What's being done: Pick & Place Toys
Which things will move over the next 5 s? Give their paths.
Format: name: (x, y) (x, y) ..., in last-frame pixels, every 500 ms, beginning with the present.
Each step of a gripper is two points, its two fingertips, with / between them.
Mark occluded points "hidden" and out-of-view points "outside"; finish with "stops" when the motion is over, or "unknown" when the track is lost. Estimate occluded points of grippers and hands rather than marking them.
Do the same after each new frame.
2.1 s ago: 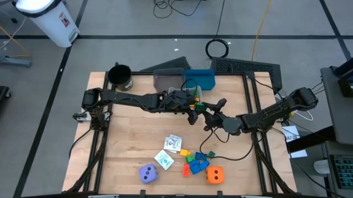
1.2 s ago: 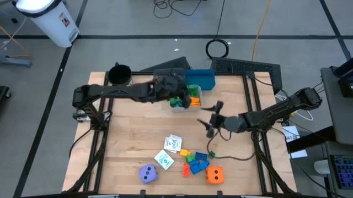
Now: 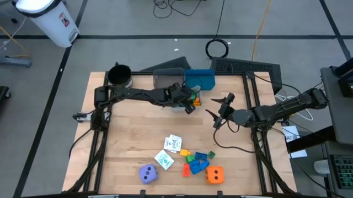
yellow toy block: (185, 153) (185, 153) (185, 153) (185, 153) (185, 153) (185, 153) (186, 151) (188, 135) (189, 114) hidden hidden
white printed packet: (173, 144) (173, 144) (173, 144) hidden hidden hidden (162, 142) stops
robot's left gripper: (188, 93)/(193, 99) (183, 91)/(189, 102) (183, 121)/(185, 133) (186, 139)/(187, 151) (186, 146)/(185, 156) (185, 147)/(184, 156) (185, 148)/(184, 156) (188, 136)/(188, 141) (185, 99)/(187, 104) (180, 97)/(182, 102) (173, 99)/(175, 104)
robot's right gripper: (206, 109)/(211, 100) (207, 109)/(211, 100) (205, 113)/(209, 104) (205, 115)/(208, 105) stops

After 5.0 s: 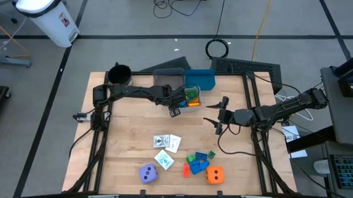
robot's left gripper: (173, 99)/(175, 104) (171, 96)/(174, 103) (183, 100)/(186, 107) (187, 136)/(187, 144) (192, 150)/(190, 158) (191, 153)/(188, 160) (192, 154)/(188, 161) (194, 153)/(190, 160) stops

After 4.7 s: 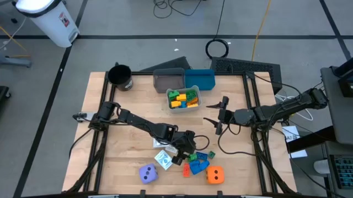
light green toy block: (192, 157) (192, 156) (190, 151) (192, 124) (186, 100) (185, 101) (188, 103) stops
robot's left gripper: (194, 150)/(191, 157) (193, 152)/(191, 156) (191, 148)/(191, 148) (191, 118)/(191, 119) (181, 93)/(181, 93) (180, 97)/(181, 98) (181, 99)/(182, 102) (185, 116)/(186, 118) (194, 132)/(195, 135) (201, 149)/(201, 151) (201, 142)/(200, 145)

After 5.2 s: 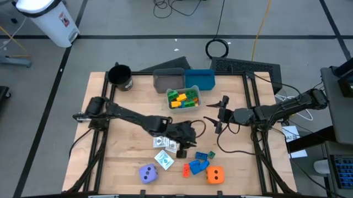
dark blue rectangular block: (201, 156) (201, 156) (201, 155) (201, 147) (202, 133) (202, 133) (202, 134) (199, 126) (196, 109) (194, 99) (194, 100)
robot's left gripper: (197, 144)/(196, 146) (185, 135)/(185, 138) (182, 119)/(182, 121) (181, 117)/(182, 120) stops
robot's right gripper: (204, 116)/(206, 106) (204, 138)/(202, 128) (205, 157)/(200, 148) (204, 145)/(202, 137) (203, 134)/(203, 126) (203, 139)/(203, 129) (203, 139)/(203, 130) (200, 131)/(201, 127) (193, 106)/(194, 101) (194, 102)/(195, 98) (193, 105)/(195, 97)

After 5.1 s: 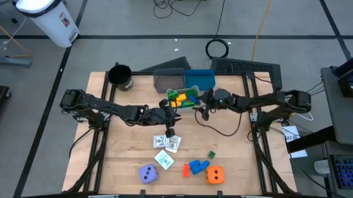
small dark green block: (211, 155) (211, 155) (211, 155) (211, 153) (208, 145) (204, 133) (199, 119) (198, 119) (198, 118) (196, 114) (194, 111)
robot's left gripper: (181, 115)/(182, 118) (181, 117)/(182, 119) (181, 117)/(182, 119) (181, 117)/(182, 119) (181, 117)/(182, 119) (184, 116)/(185, 118) (193, 114)/(195, 120) (195, 111)/(199, 120) (197, 109)/(201, 118) (198, 111)/(201, 119) (199, 112)/(200, 115)
robot's right gripper: (192, 107)/(194, 99) (202, 144)/(198, 134) (214, 160)/(209, 151) (210, 160)/(206, 152) (208, 153)/(205, 148) (200, 136)/(199, 130) (195, 121)/(196, 116) (195, 121)/(195, 116) (194, 121)/(194, 116) (192, 121)/(193, 116) (193, 120)/(194, 112)

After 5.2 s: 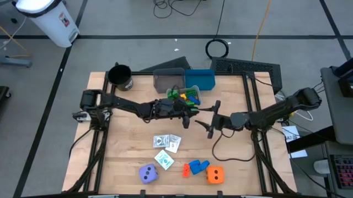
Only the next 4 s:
small dark green block: (194, 110) hidden (175, 94) hidden (171, 95) stops
robot's left gripper: (197, 108)/(199, 111) (180, 93)/(183, 95) (173, 95)/(177, 96) (172, 93)/(179, 98) (183, 108)/(187, 115) (185, 129)/(186, 139) (186, 146)/(185, 156) (187, 172)/(186, 173) (188, 171)/(188, 171)

